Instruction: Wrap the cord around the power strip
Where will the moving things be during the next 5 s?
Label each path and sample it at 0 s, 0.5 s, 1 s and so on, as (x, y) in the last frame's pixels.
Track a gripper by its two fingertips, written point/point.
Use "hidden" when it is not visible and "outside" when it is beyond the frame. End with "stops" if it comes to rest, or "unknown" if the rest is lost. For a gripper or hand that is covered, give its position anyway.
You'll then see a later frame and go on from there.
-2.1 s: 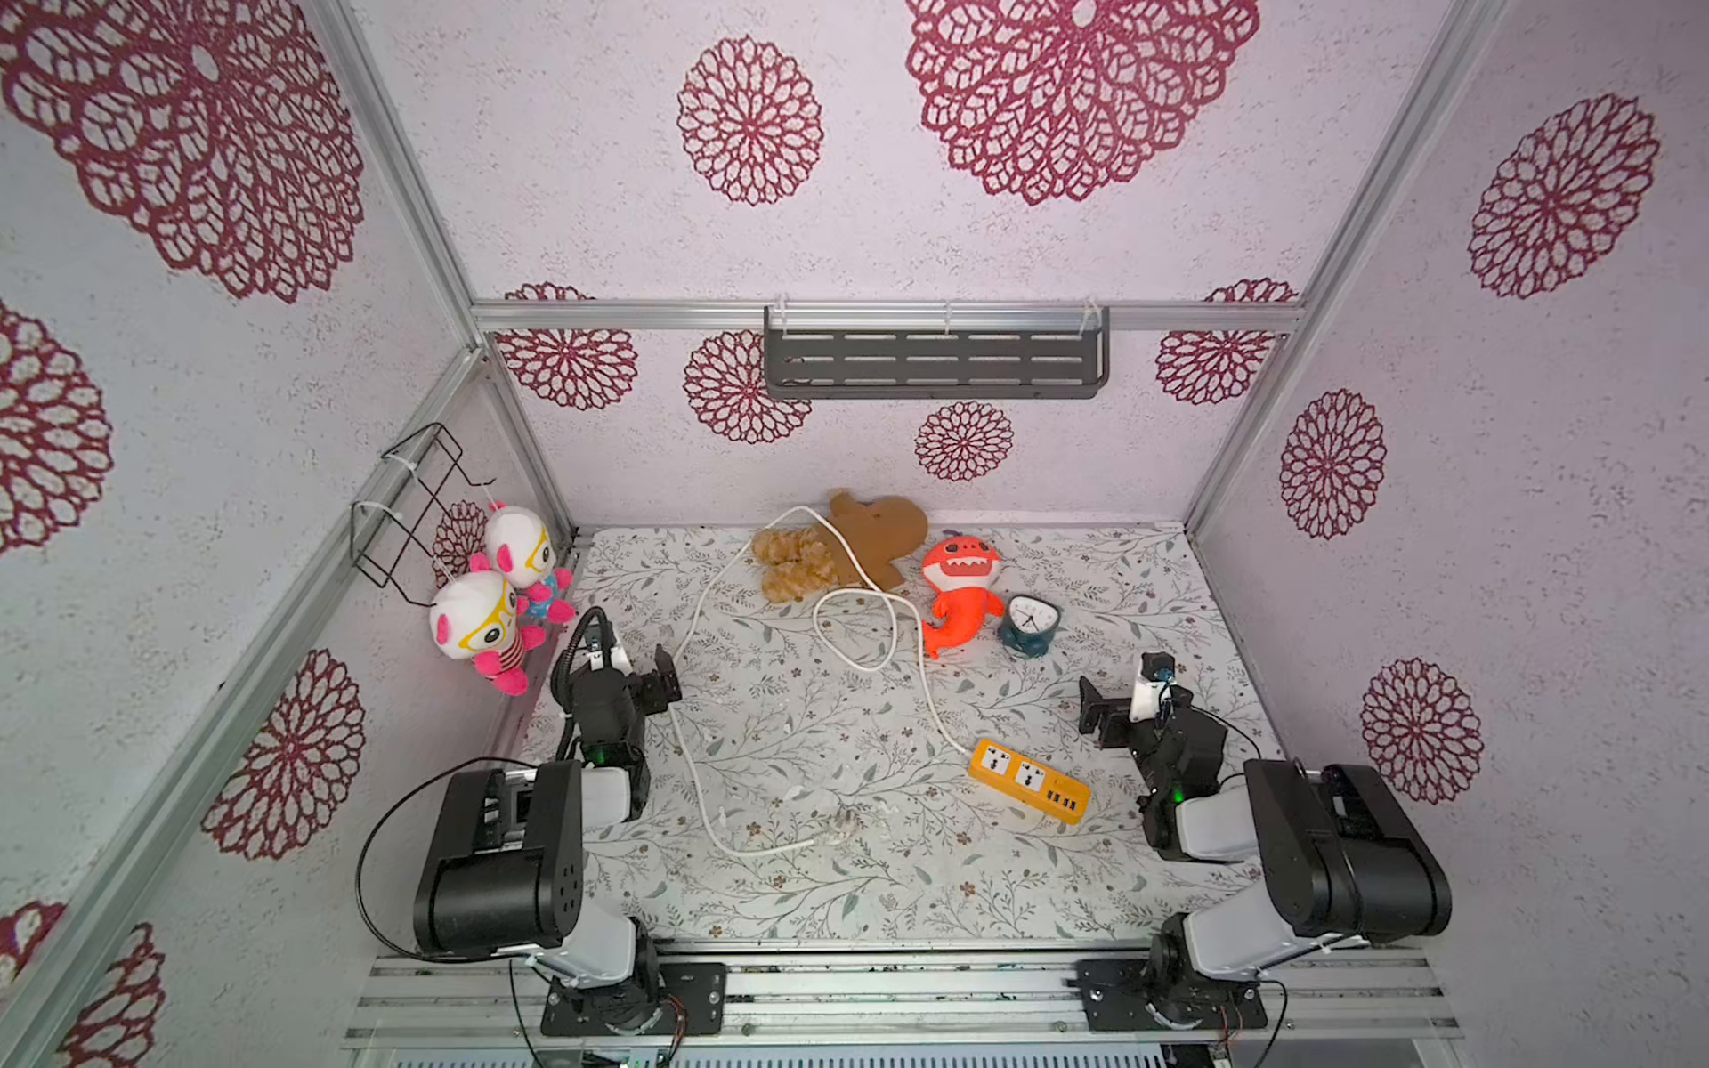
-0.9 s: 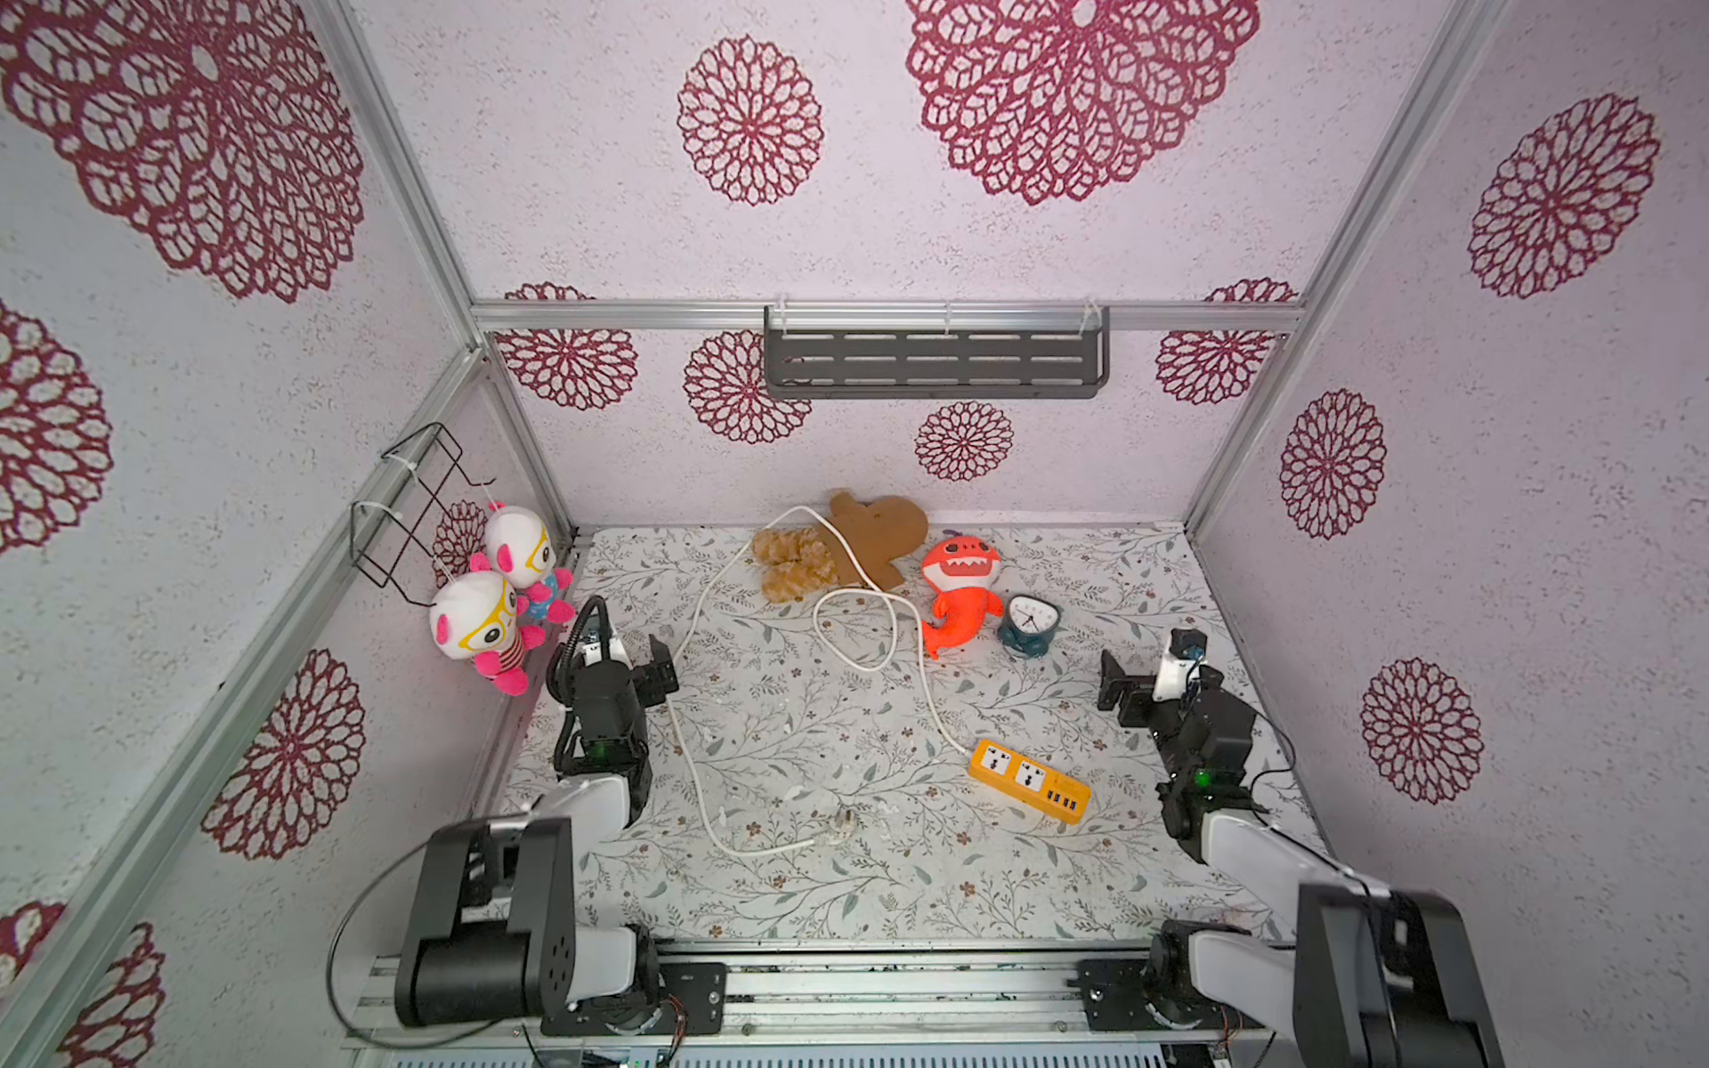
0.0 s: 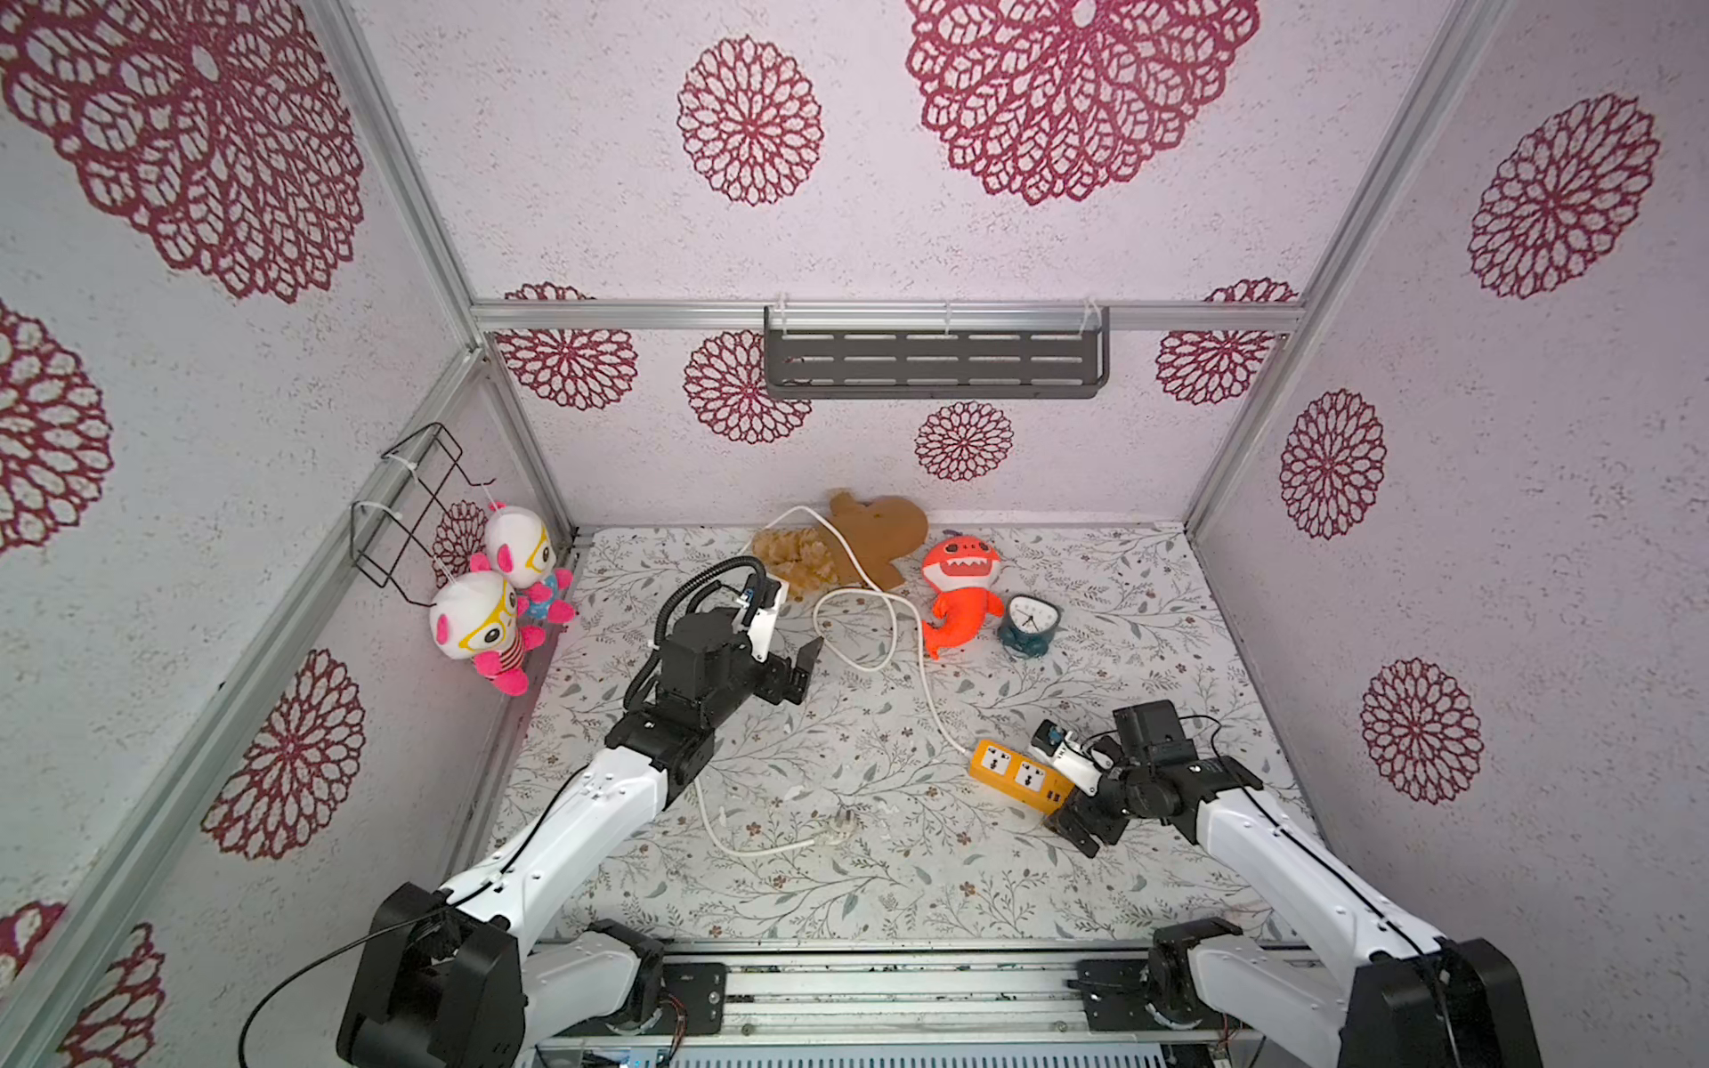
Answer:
orange power strip: (1028, 780) (1028, 780) (1028, 780) (1025, 740) (1047, 673) (1065, 614) (1068, 588) (1073, 550) (1103, 515) (1121, 544) (1066, 632)
white power cord: (796, 654) (796, 654) (796, 654) (796, 651) (801, 638) (804, 629) (805, 626) (811, 619) (827, 617) (842, 642) (845, 684)
robot's left gripper: (759, 614)/(821, 643) (768, 614)/(829, 648) (763, 611)/(825, 650) (757, 602)/(819, 646) (796, 559)/(850, 618) (830, 522)/(880, 584) (855, 552)/(898, 604) (897, 596)/(901, 600) (983, 621)/(985, 624) (1032, 691)/(1034, 695) (1032, 698)/(1034, 702)
robot's right gripper: (1049, 825)/(1084, 771) (1043, 821)/(1069, 771) (1039, 811)/(1052, 781) (1037, 778)/(1052, 747) (1052, 719)/(1074, 684) (1065, 665)/(1088, 622) (1065, 644)/(1088, 602) (1062, 602)/(1089, 561) (1087, 546)/(1127, 529) (1113, 580)/(1156, 572) (1065, 681)/(1095, 656)

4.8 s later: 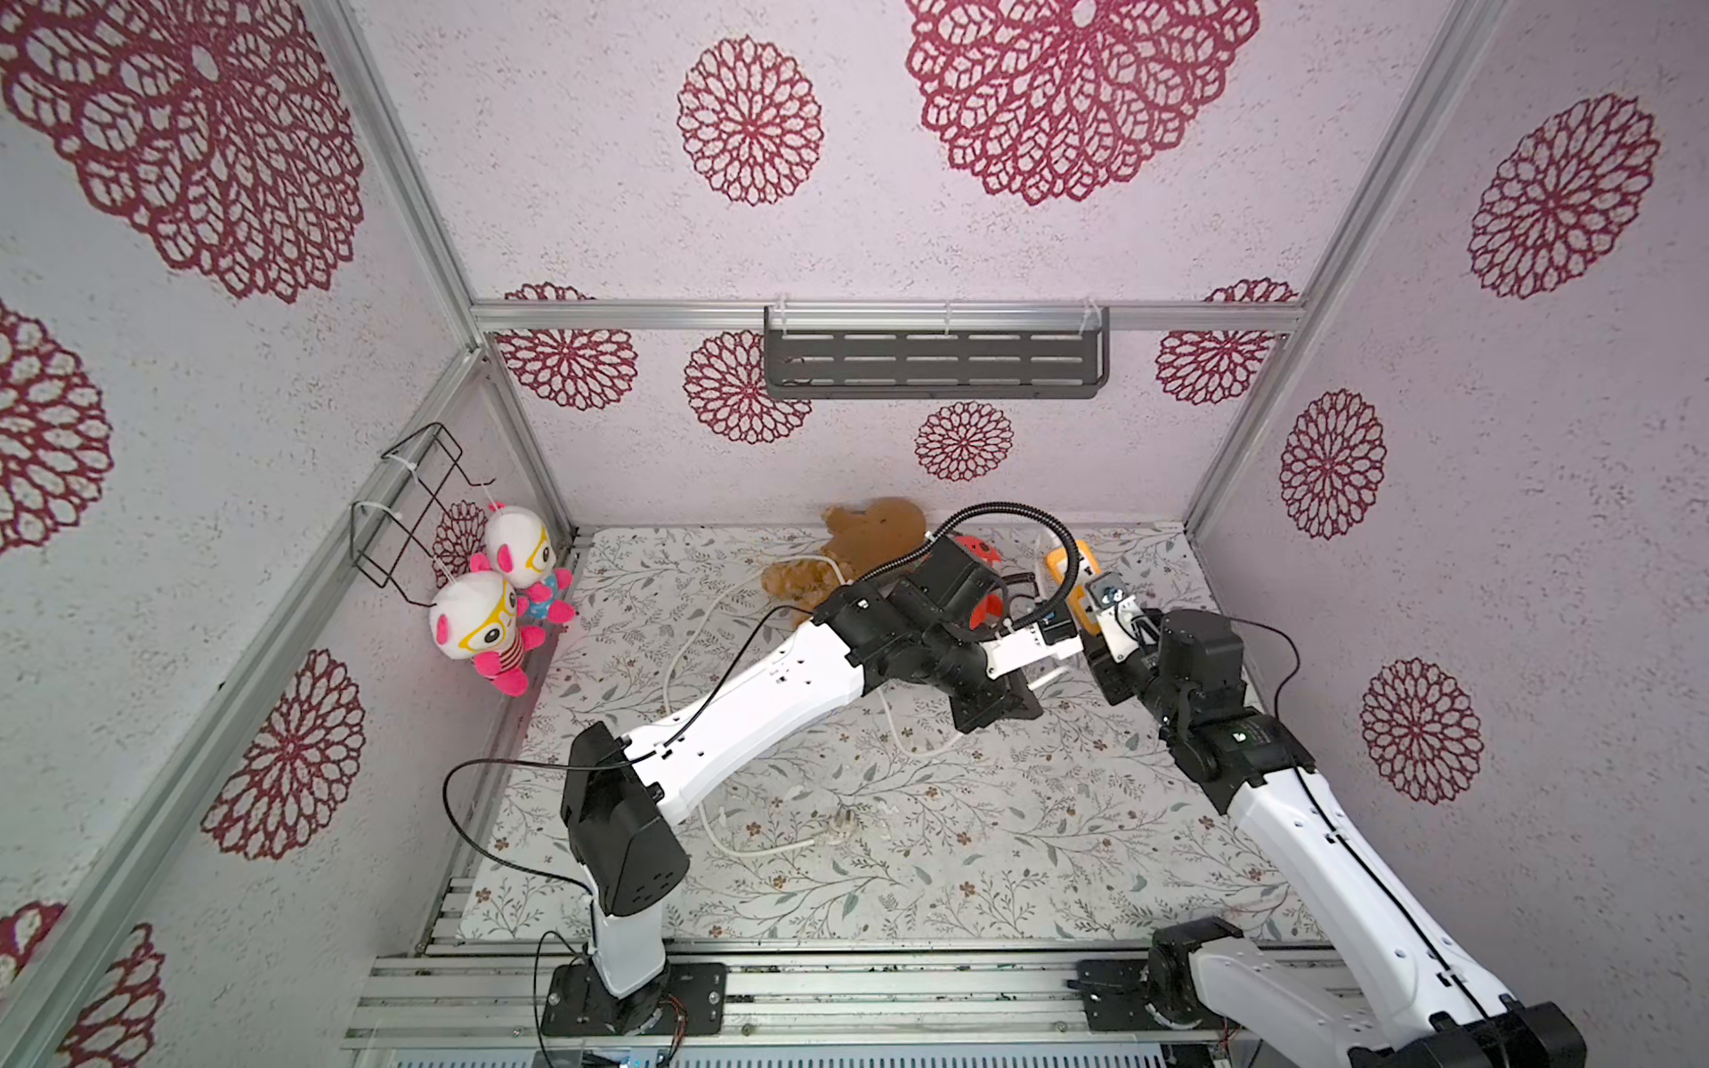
orange power strip: (1081, 590) (1038, 690) (1024, 696) (1059, 654) (1093, 612) (1091, 608) (1071, 639) (1031, 716) (1012, 729) stops
robot's left gripper: (1038, 712)/(1039, 717) (999, 649)/(1001, 653) (972, 585)/(974, 589) (966, 592)/(968, 596) (986, 644)/(988, 648) (1022, 686)/(1024, 691) (1009, 654)/(1010, 661) (1004, 666)/(1005, 680) (1025, 662)/(1025, 686) (1011, 623)/(1014, 664) (1013, 623)/(1017, 661)
robot's right gripper: (1087, 632)/(1123, 613) (1042, 724)/(1064, 693) (1023, 747)/(1039, 710) (1032, 713)/(1056, 674) (1067, 647)/(1104, 621) (1105, 626)/(1146, 608) (1074, 691)/(1102, 661) (1040, 750)/(1057, 715) (1020, 766)/(1033, 730) (1014, 783)/(1025, 744) (1009, 773)/(1018, 733)

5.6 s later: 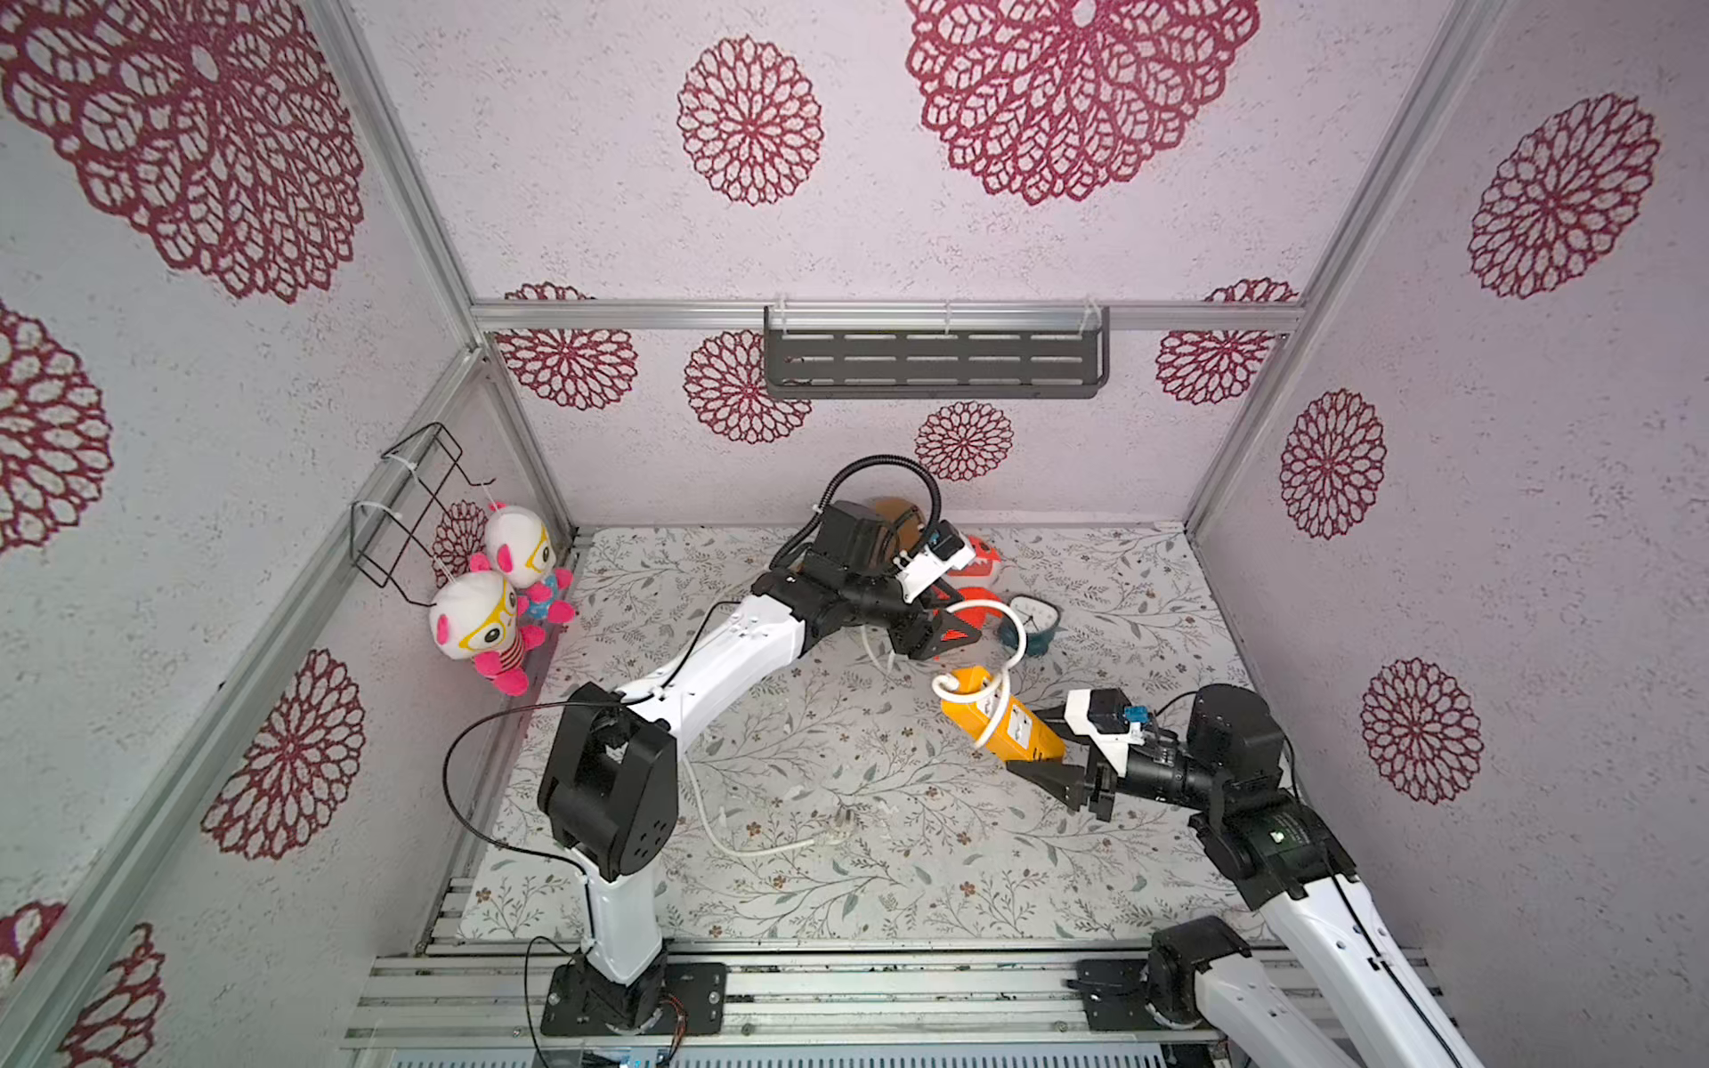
orange power strip: (1004, 721) (1008, 706) (1015, 685) (1035, 645) (1059, 621) (1052, 632) (1025, 676) (969, 724) (964, 732) (970, 727) (982, 697)
robot's left gripper: (962, 602)/(978, 637) (894, 593)/(923, 621) (931, 614)/(940, 627) (963, 685)/(964, 688) (932, 689)/(934, 692) (939, 705)/(941, 709) (985, 695)/(986, 700) (969, 664)/(969, 668) (978, 657)/(979, 670) (944, 628)/(952, 651) (948, 640)/(956, 658)
robot's right gripper: (1008, 762)/(1017, 720) (1009, 748)/(1020, 707) (1011, 730)/(1022, 689) (1024, 685)/(1046, 651) (1052, 661)/(1084, 640) (1047, 657)/(1079, 639) (1018, 699)/(1043, 674) (988, 761)/(1001, 725) (976, 768)/(989, 728) (975, 757)/(991, 714) (975, 730)/(997, 689)

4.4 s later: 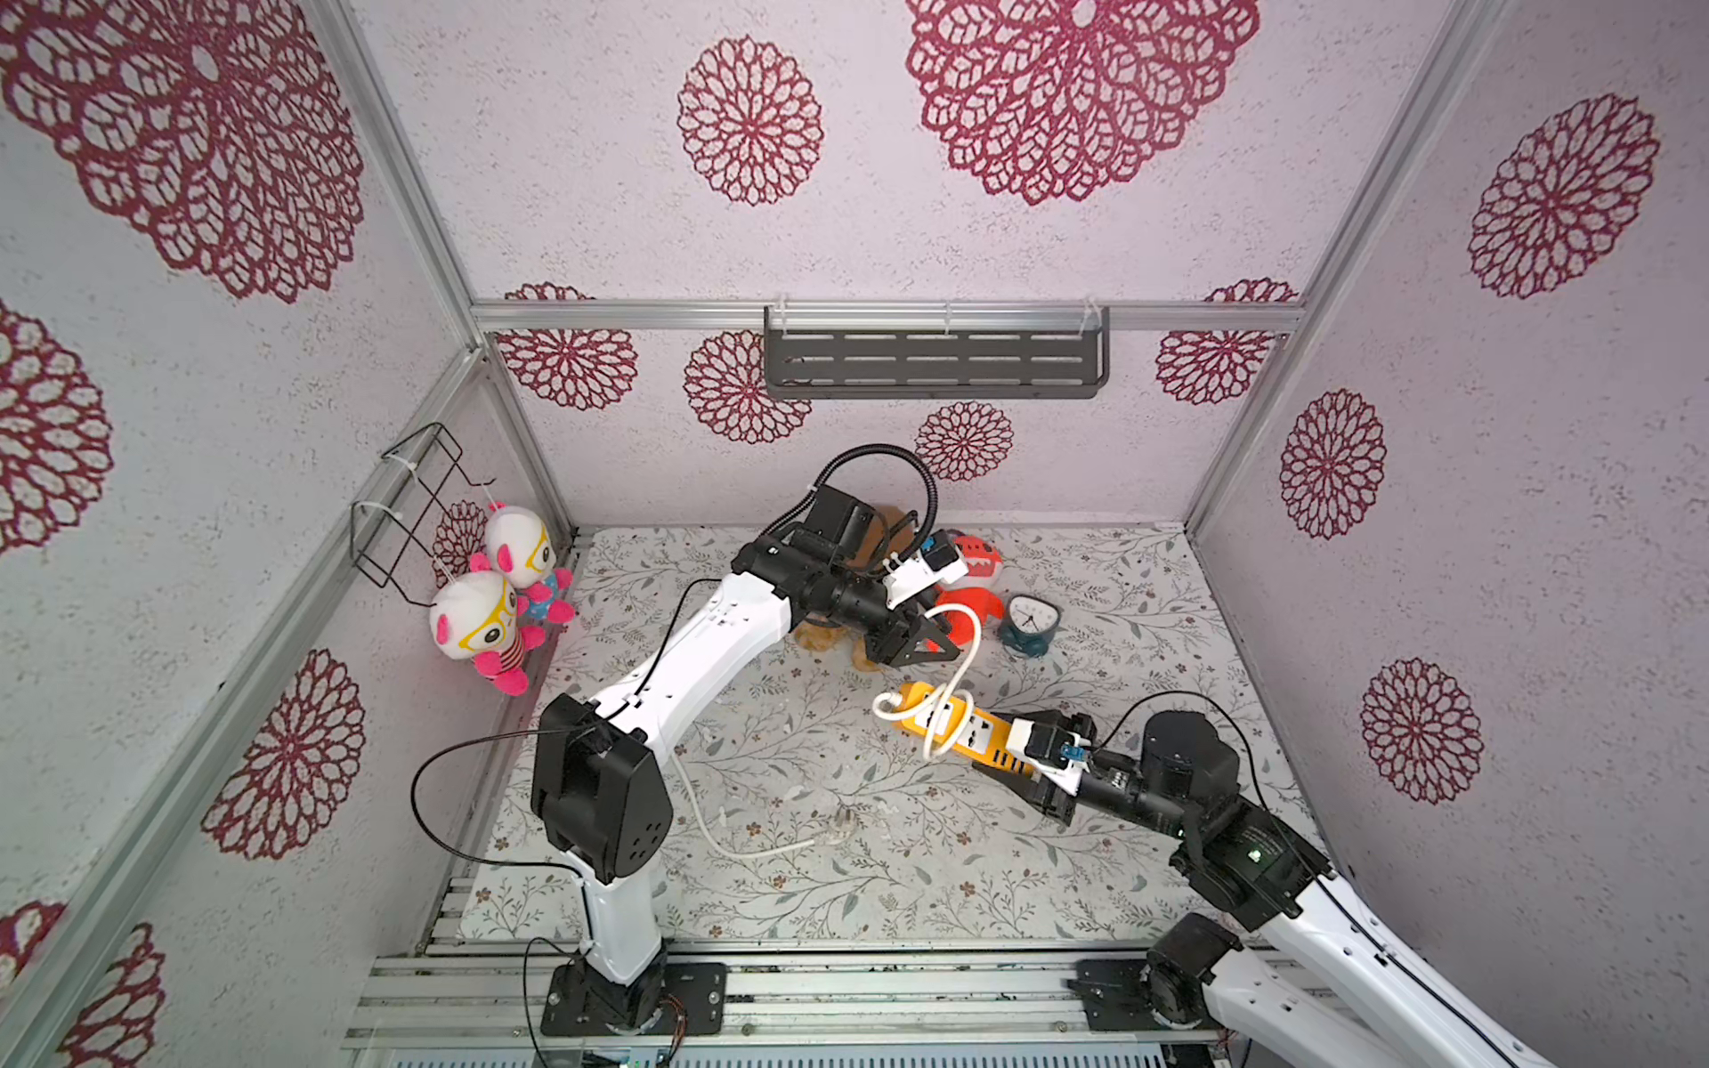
orange power strip: (969, 732) (975, 708) (1009, 657) (1049, 615) (1048, 597) (1007, 628) (969, 689) (945, 723) (938, 719) (948, 695) (986, 647)
white power cord: (857, 708) (863, 697) (879, 678) (899, 669) (902, 666) (883, 684) (855, 718) (841, 732) (842, 722) (853, 704) (884, 679)
robot's left gripper: (949, 630)/(955, 654) (947, 630)/(954, 650) (961, 671)/(969, 687) (962, 690)/(971, 706) (964, 701)/(968, 709) (959, 685)/(961, 692) (935, 650)/(937, 656) (929, 636)/(932, 651) (924, 630)/(929, 652) (919, 665)/(928, 685) (931, 688)/(939, 702)
robot's right gripper: (975, 762)/(990, 719) (973, 739)/(992, 697) (996, 684)/(1028, 651) (1032, 644)/(1072, 621) (1052, 625)/(1094, 607) (1017, 664)/(1049, 639) (974, 731)/(992, 695) (953, 759)/(964, 719) (946, 762)/(955, 719) (948, 735)/(961, 691) (977, 678)/(1005, 643)

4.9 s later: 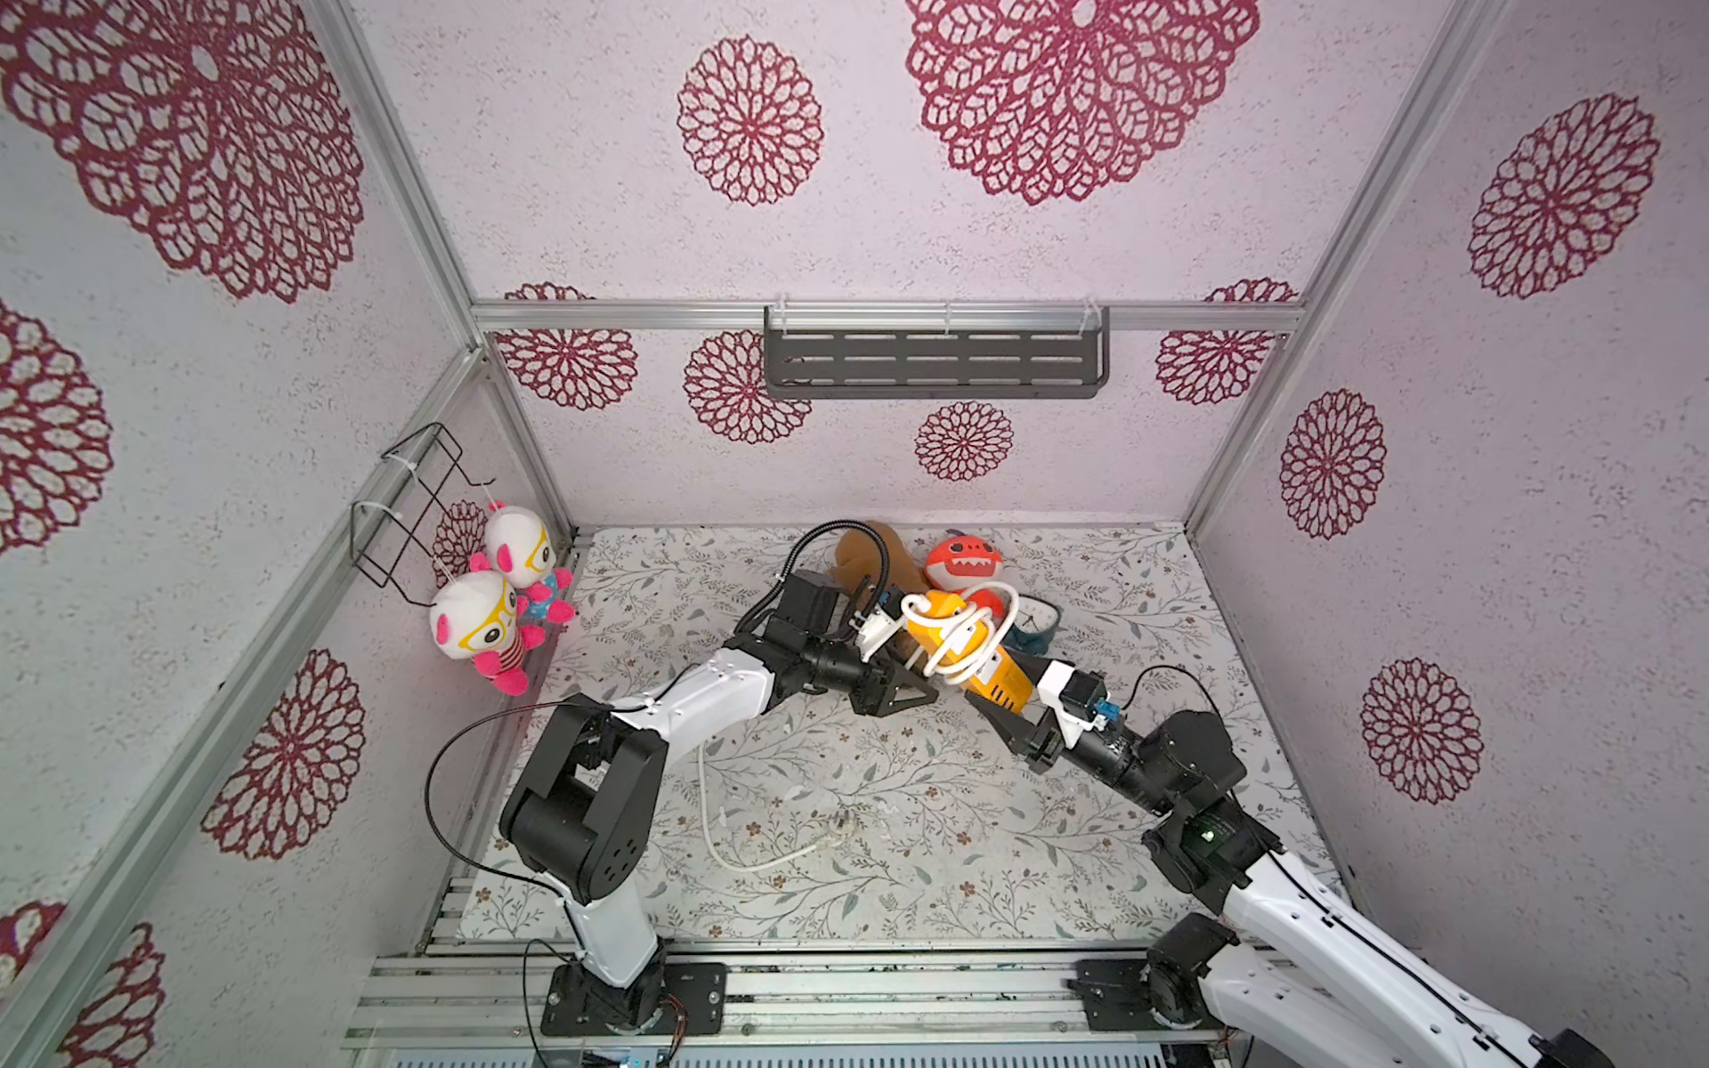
orange power strip: (975, 654) (1063, 603) (1044, 606) (1033, 595) (1044, 587) (1086, 584) (1106, 595) (1056, 654) (975, 729) (935, 745) (951, 710)
white power cord: (876, 681) (940, 670) (935, 670) (929, 662) (935, 657) (961, 661) (973, 669) (940, 693) (889, 724) stops
robot's left gripper: (928, 682)/(937, 698) (940, 715)/(944, 721) (931, 689)/(952, 723) (955, 665)/(981, 702) (971, 695)/(973, 698) (953, 709)/(955, 713) (951, 758)/(953, 763) (966, 706)/(967, 712) (970, 668)/(970, 674) (972, 635)/(972, 640) (948, 614)/(949, 620)
robot's right gripper: (970, 688)/(995, 650) (1043, 632)/(1084, 613) (1033, 641)/(1072, 618) (1023, 633)/(1059, 607) (1034, 627)/(1071, 601) (1091, 618)/(1133, 600) (1100, 632)/(1140, 619) (1053, 684)/(1085, 665) (988, 763)/(1006, 730) (947, 779)/(958, 740) (957, 740)/(974, 697)

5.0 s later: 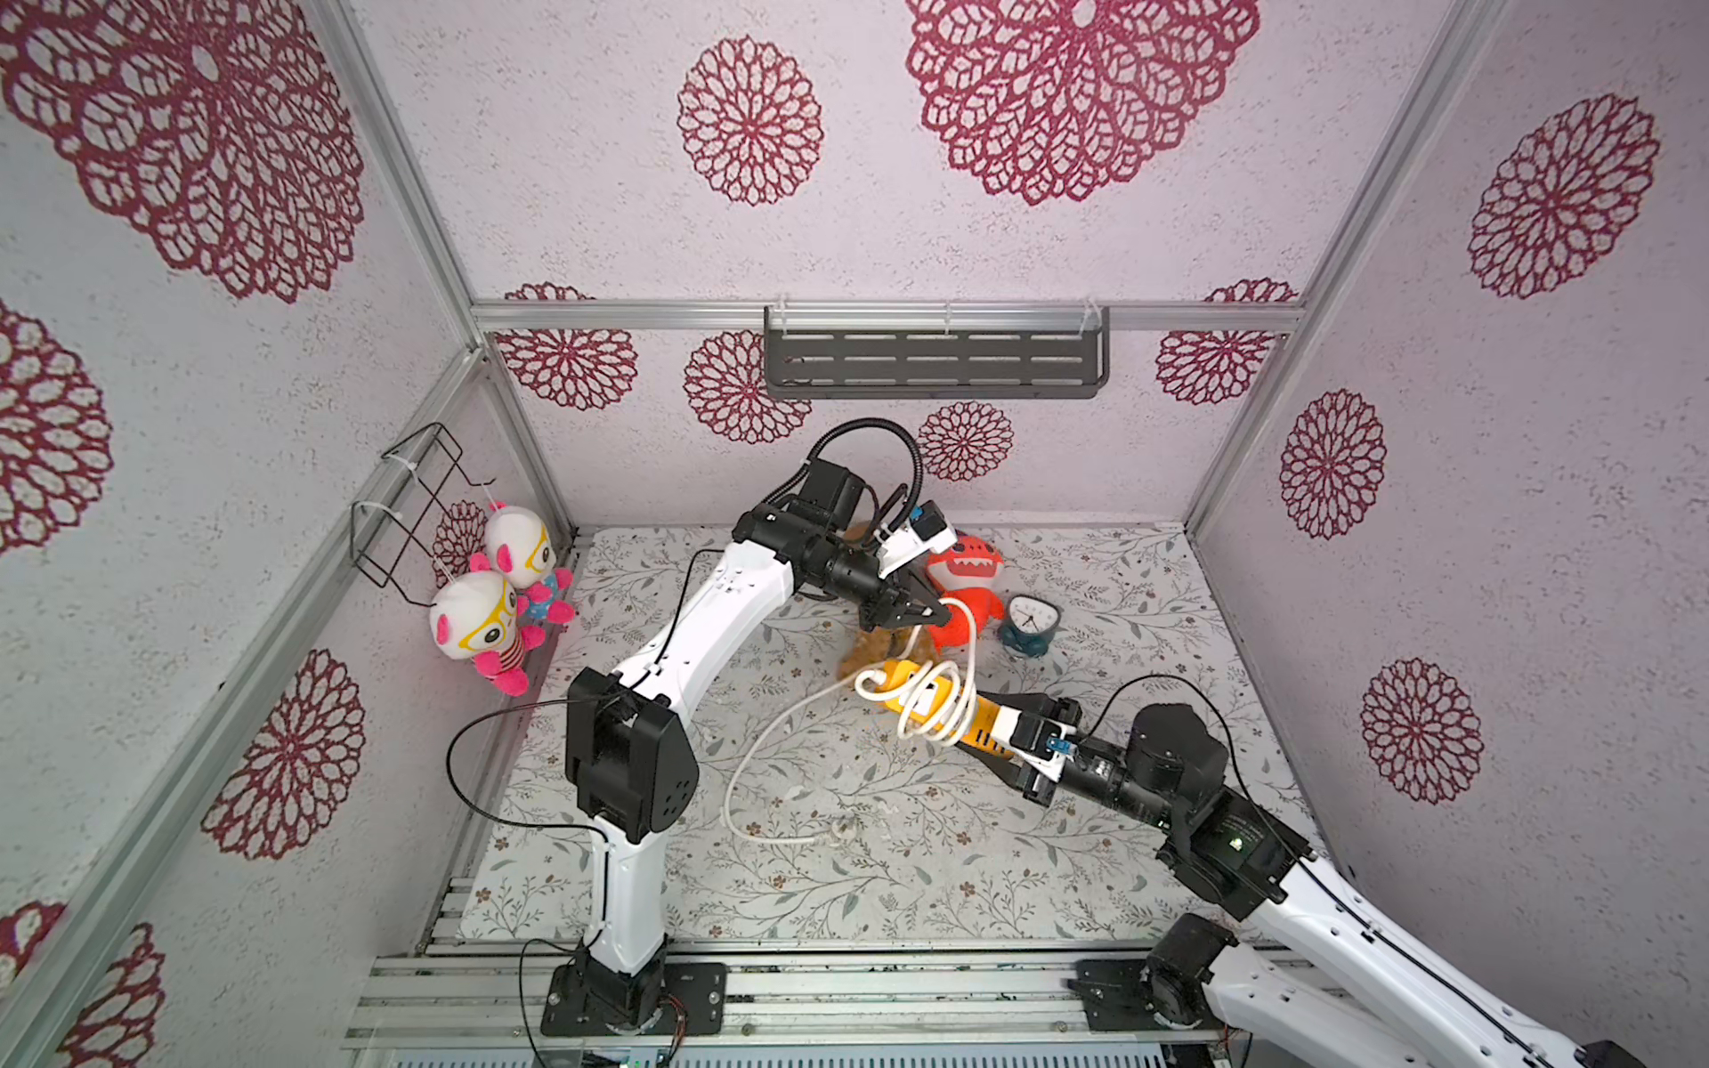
orange power strip: (951, 710) (966, 671) (975, 652) (977, 641) (1019, 647) (1071, 618) (1083, 579) (1104, 572) (1055, 620) (985, 703) (969, 707)
white power cord: (884, 718) (910, 686) (926, 676) (932, 668) (951, 658) (974, 648) (975, 646) (978, 652) (959, 672) (924, 701) (920, 702)
robot's left gripper: (948, 614)/(949, 621) (957, 673)/(964, 689) (970, 669)/(986, 697) (976, 685)/(990, 700) (936, 654)/(939, 656) (926, 664)/(929, 667) (946, 731)/(948, 735) (942, 751)/(944, 755) (965, 688)/(966, 694) (966, 648)/(966, 654) (954, 643)/(955, 647)
robot's right gripper: (957, 740)/(974, 697) (969, 696)/(994, 656) (975, 684)/(999, 647) (978, 676)/(1001, 637) (1013, 698)/(1038, 660) (1073, 659)/(1111, 629) (1070, 616)/(1111, 592) (1115, 610)/(1160, 601) (1060, 662)/(1095, 641) (988, 761)/(1006, 725) (965, 749)/(980, 706)

